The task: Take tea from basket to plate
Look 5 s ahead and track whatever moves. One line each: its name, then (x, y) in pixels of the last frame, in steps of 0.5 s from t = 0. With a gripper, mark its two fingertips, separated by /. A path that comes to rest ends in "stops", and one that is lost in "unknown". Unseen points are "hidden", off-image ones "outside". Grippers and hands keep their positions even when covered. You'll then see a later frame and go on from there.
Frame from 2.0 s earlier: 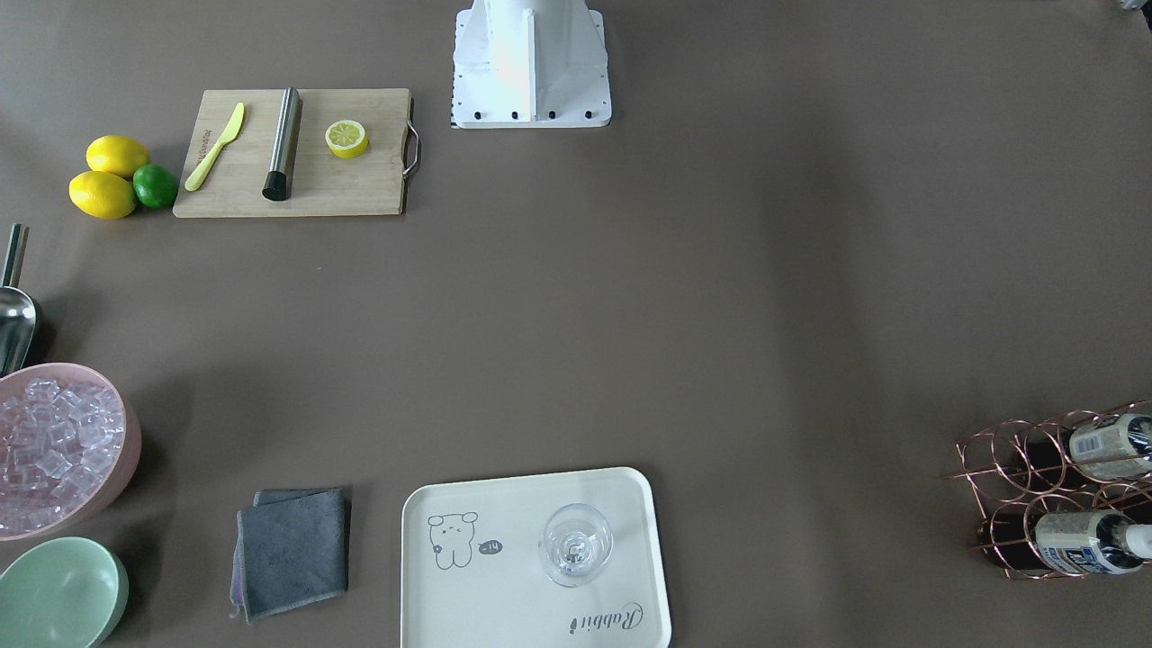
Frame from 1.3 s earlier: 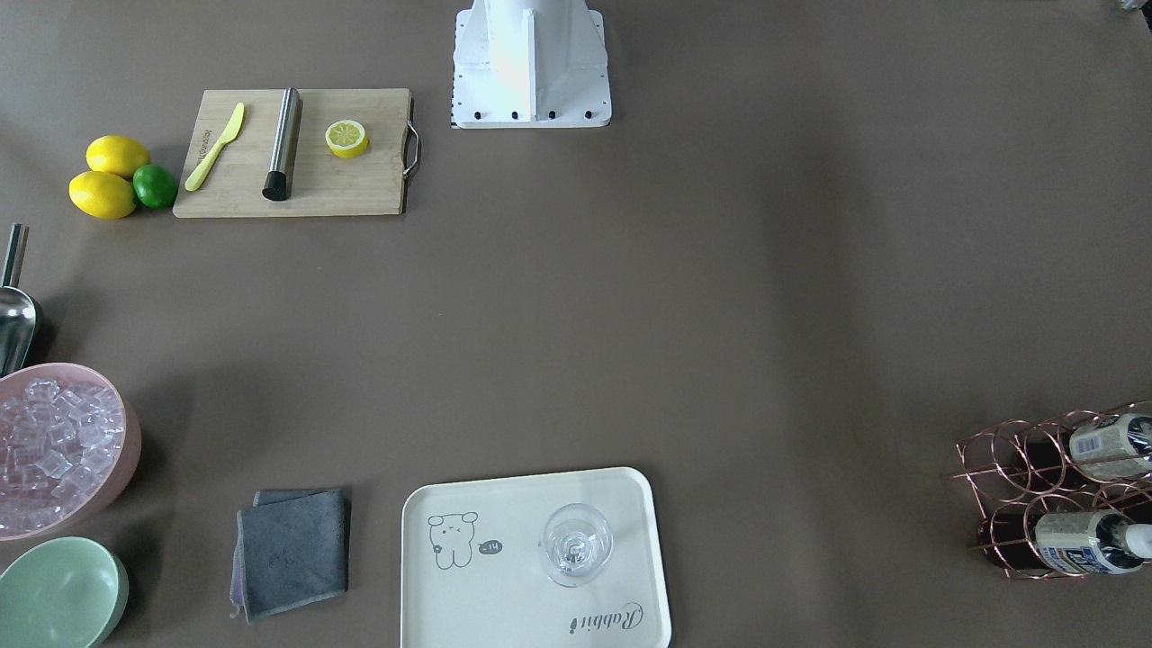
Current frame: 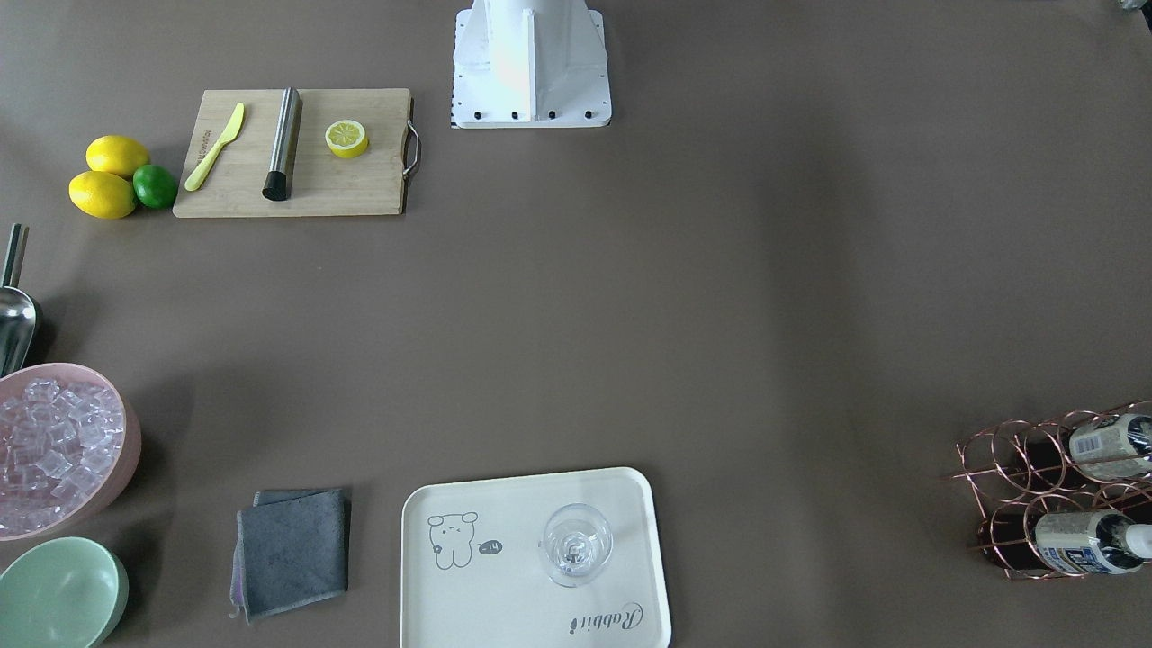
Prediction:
robot's right gripper: outside outside outside outside outside outside outside outside outside outside (21, 302)/outside

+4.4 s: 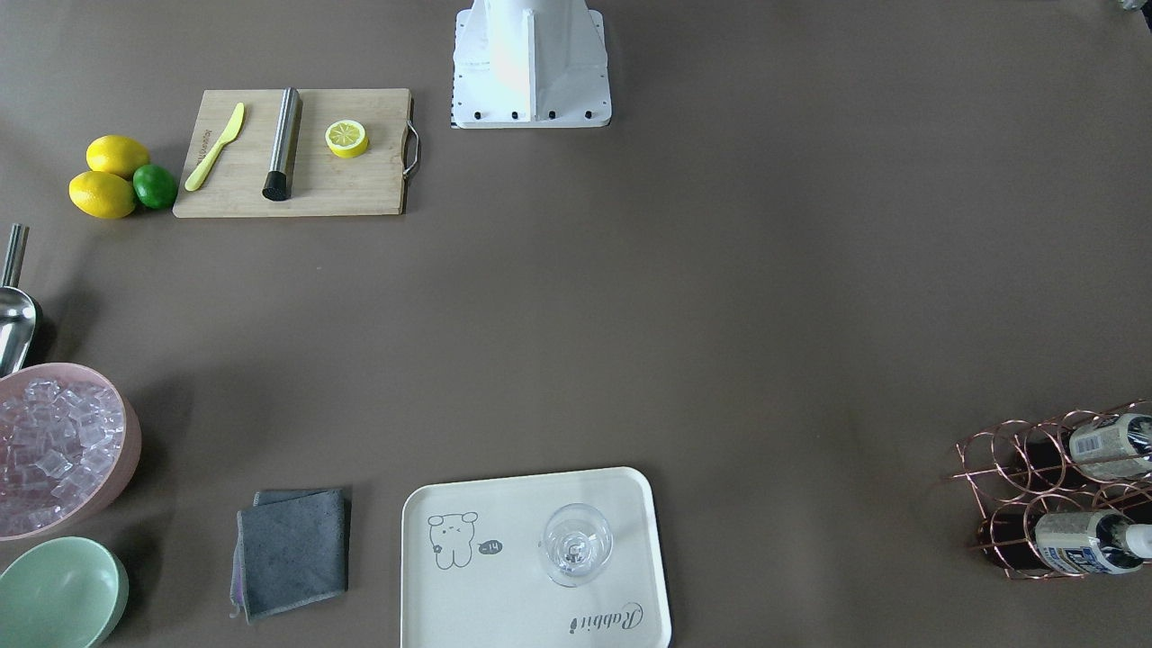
copper wire bottle basket: (1076, 493) (1076, 493) (1083, 477) (1065, 435) (1028, 383) (990, 330) (871, 290) (743, 252) (672, 245) (601, 237) (535, 230)
tea bottle with white cap: (1069, 540) (1069, 540) (1072, 529) (1045, 489) (994, 433) (943, 377) (813, 331) (674, 286) (607, 278) (540, 269) (477, 261)
tea bottle with white cap: (1102, 448) (1102, 448) (1106, 433) (1084, 392) (1040, 337) (996, 283) (877, 247) (750, 214) (678, 206) (606, 198) (538, 190)
tea bottle with white cap: hidden hidden hidden hidden hidden (1091, 338) (964, 319) (824, 297) (753, 282) (682, 266) (616, 252)
robot's left gripper: outside outside outside outside outside outside (906, 204)/(897, 184) (744, 182)/(739, 162) (658, 174)/(654, 156) (580, 149)/(575, 131) (544, 140)/(540, 122)
robot's right gripper: outside (19, 302)/outside (39, 299)/outside (52, 296)/outside stops

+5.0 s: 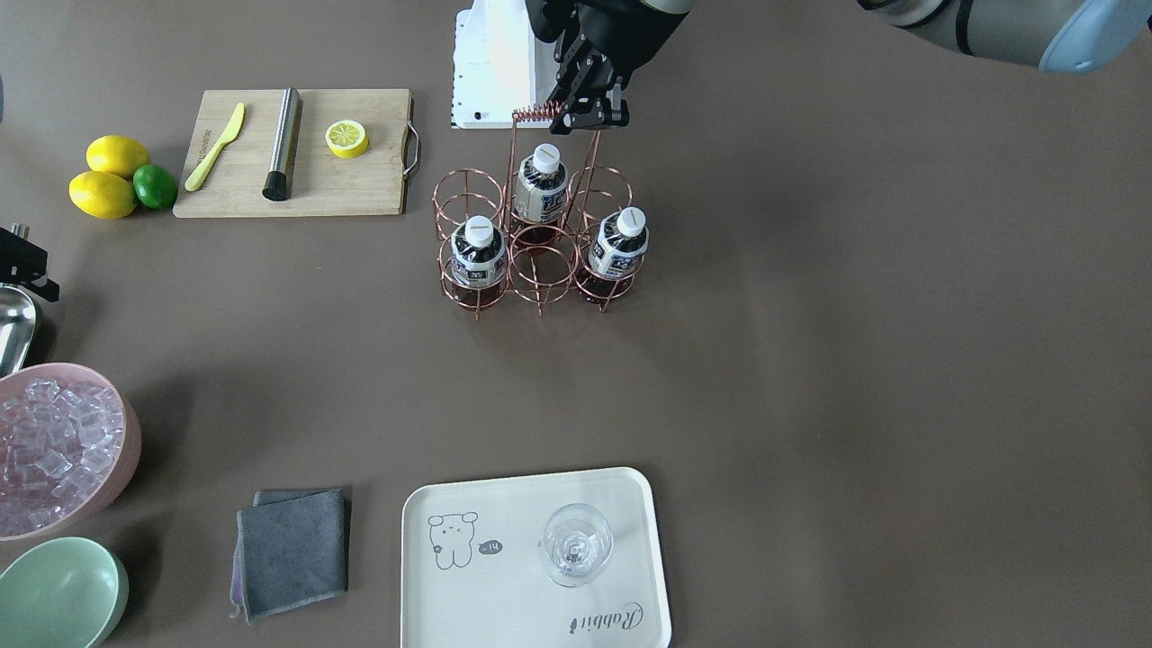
copper wire bottle basket: (535, 230) (538, 225) (542, 220) (543, 219) (542, 222) (541, 224) (541, 225) (540, 227) (540, 227) (548, 236) (557, 246)
tea bottle with white cap: (477, 261) (481, 257) (484, 254) (487, 254) (487, 257) (488, 259) (489, 261) (490, 263) (491, 266) (497, 276) (503, 286)
tea bottle with white cap: (538, 191) (541, 186) (544, 180) (544, 178) (542, 178) (541, 179) (541, 180) (540, 182) (540, 185) (547, 197) (554, 209)
tea bottle with white cap: (616, 252) (618, 245) (620, 239) (621, 235) (621, 233) (621, 233) (622, 233) (623, 234) (623, 236) (630, 247) (638, 259)
robot's left gripper: (546, 140)/(541, 122) (540, 141)/(536, 124) (543, 141)/(538, 124) (546, 142)/(541, 124) (553, 149)/(548, 131) (555, 151)/(550, 134) (556, 154)/(551, 136) (556, 155)/(551, 138) (557, 155)/(552, 138) (563, 158)/(558, 140) (570, 160)/(564, 142)
robot's right gripper: (54, 295)/outside (53, 295)/outside (52, 295)/outside (48, 300)/outside (171, 323)/(96, 333) (254, 332)/(193, 313) (329, 315)/(279, 284) (387, 332)/(337, 301) (471, 287)/(420, 258) (489, 249)/(440, 223) (491, 250)/(444, 225)

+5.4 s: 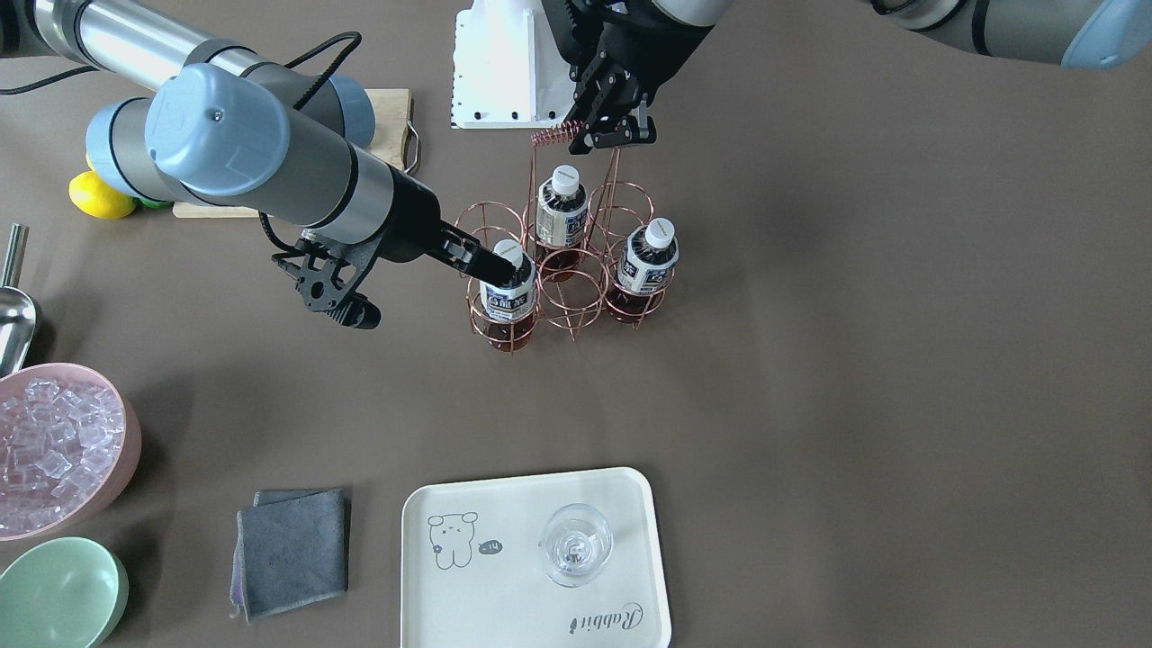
copper wire bottle basket: (563, 254) (562, 254) (561, 253) (553, 247) (554, 248) (554, 249) (554, 250) (552, 253) (550, 255) (606, 285) (695, 329)
tea bottle with white cap: (508, 293) (507, 293) (505, 292) (500, 283) (499, 286) (498, 287) (488, 291) (433, 367) (378, 443) (353, 508) (345, 565)
tea bottle with white cap: (560, 218) (560, 218) (559, 217) (553, 207) (552, 208) (551, 209) (551, 211) (555, 215) (559, 218) (616, 243) (702, 278)
tea bottle with white cap: (644, 268) (643, 269) (640, 269) (634, 261) (633, 261) (632, 261) (632, 260) (637, 268) (643, 276) (709, 301) (808, 334)
robot's left gripper: (571, 160)/(565, 142) (570, 161)/(564, 143) (571, 161)/(565, 143) (573, 167)/(567, 149) (573, 168)/(567, 150) (573, 168)/(567, 150) (576, 170)/(570, 152) (578, 169)/(572, 151) (592, 155)/(585, 136) (668, 159)/(657, 140) (857, 219)/(838, 199)
robot's right gripper: (504, 271)/(456, 244) (517, 278)/(471, 251) (528, 263)/(488, 241) (525, 254)/(501, 242) (521, 261)/(491, 245) (518, 261)/(492, 247) (498, 236)/(475, 223) (423, 185)/(399, 169) (396, 345)/(372, 325) (335, 487)/(308, 469) (350, 538)/(318, 526)

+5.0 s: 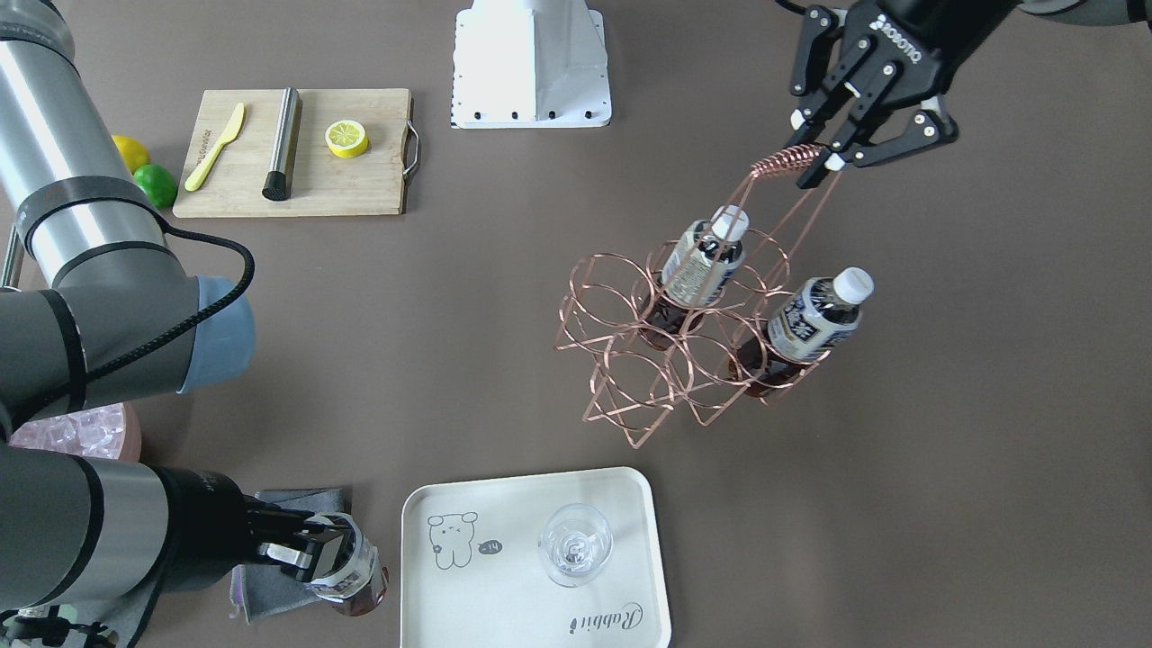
copper wire bottle basket: (688, 326) (816, 375) (945, 424) (1032, 485) (1030, 554) (1030, 554) (1030, 549) (1032, 539) (1033, 530) stops
tea bottle with white cap: (342, 565) (390, 554) (437, 542) (468, 536) (463, 540) (455, 541) stops
tea bottle with white cap: (695, 275) (829, 325) (963, 375) (1054, 436) (1051, 505) (1048, 508) (1049, 504) (1052, 495) (1055, 487) stops
tea bottle with white cap: (801, 331) (924, 390) (1046, 449) (1130, 521) (1129, 597) (1125, 596) (1124, 590) (1124, 579) (1125, 569) stops
robot's left gripper: (844, 214)/(827, 195) (1102, 291)/(1077, 272) outside outside outside outside stops
robot's right gripper: (346, 538)/(315, 525) (417, 528)/(384, 521) (466, 508)/(432, 505) (481, 501)/(447, 500) (471, 507)/(437, 506) (473, 505)/(438, 504) (495, 492)/(419, 492) (435, 384)/(348, 386) (264, 302)/(178, 307) (55, 267)/outside outside

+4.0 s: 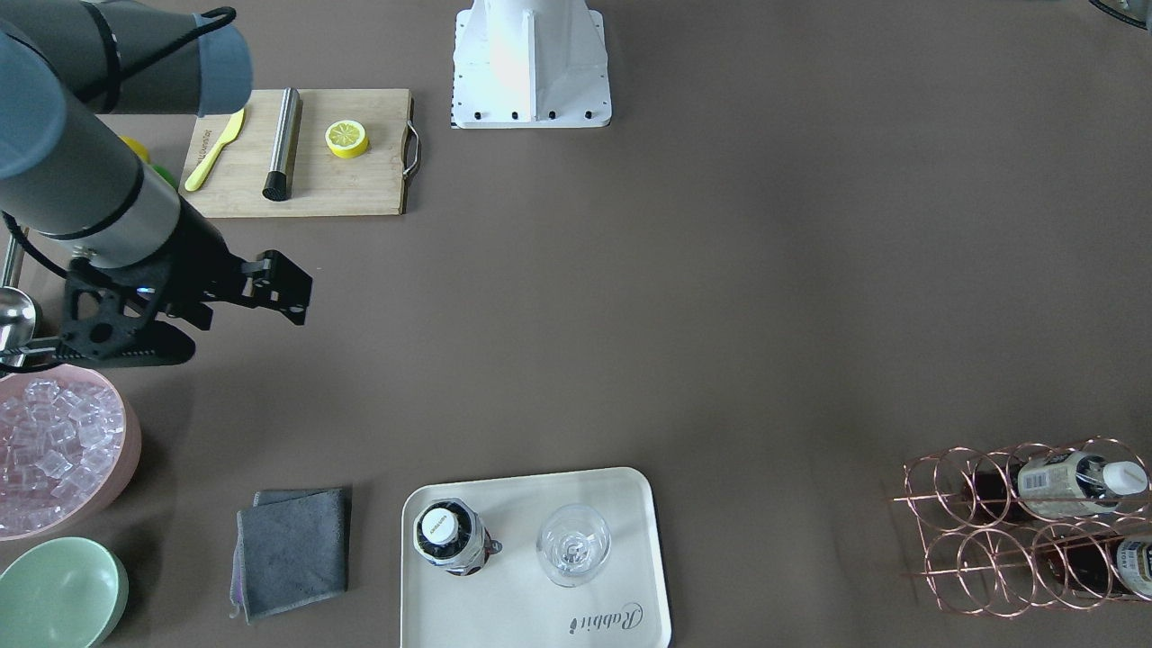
tea bottle with white cap: (1055, 486) (1051, 486) (1048, 486) (1046, 486) (1045, 488) (1044, 489) (1038, 486) (1028, 481) stops
robot's right gripper: (251, 297)/(166, 301) (41, 265)/outside outside outside outside outside stops

